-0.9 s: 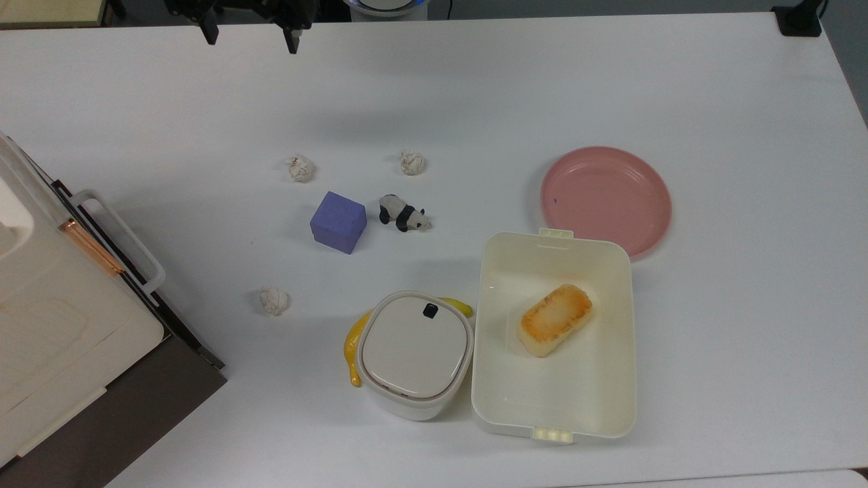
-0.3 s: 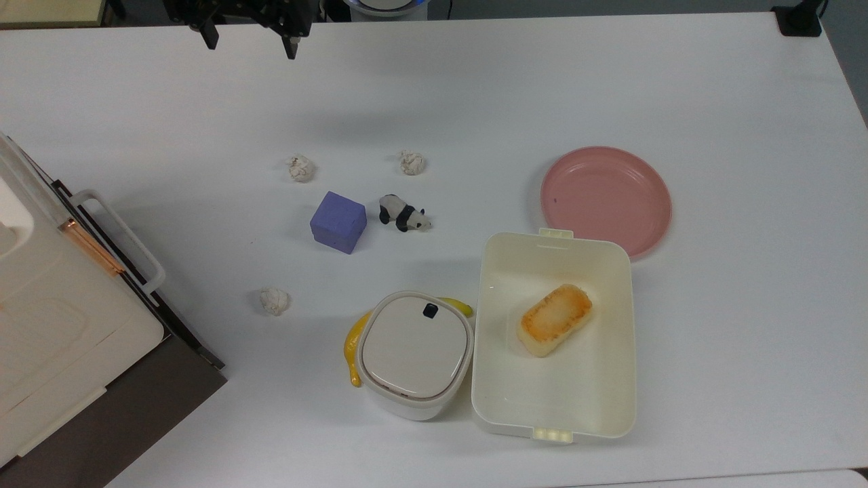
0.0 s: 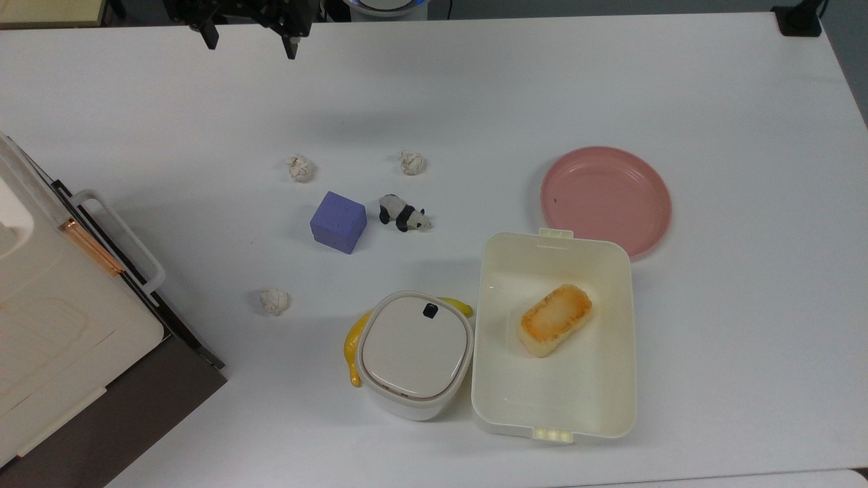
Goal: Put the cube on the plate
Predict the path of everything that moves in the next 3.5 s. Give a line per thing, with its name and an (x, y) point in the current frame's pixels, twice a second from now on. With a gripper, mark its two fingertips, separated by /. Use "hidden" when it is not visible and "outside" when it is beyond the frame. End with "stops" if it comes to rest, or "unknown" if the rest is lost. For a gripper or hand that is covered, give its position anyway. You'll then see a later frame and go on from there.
purple cube: (338, 222) (338, 222) (338, 222) (338, 222) (339, 223) (375, 181) (515, 162) (593, 191)
gripper: (219, 47)/(290, 55) (238, 71)/(308, 76) (260, 148)/(323, 161) (304, 198)/(358, 219) (325, 223)/(359, 239) (353, 183)/(389, 196) (496, 149)/(534, 157) (574, 183)/(620, 193)

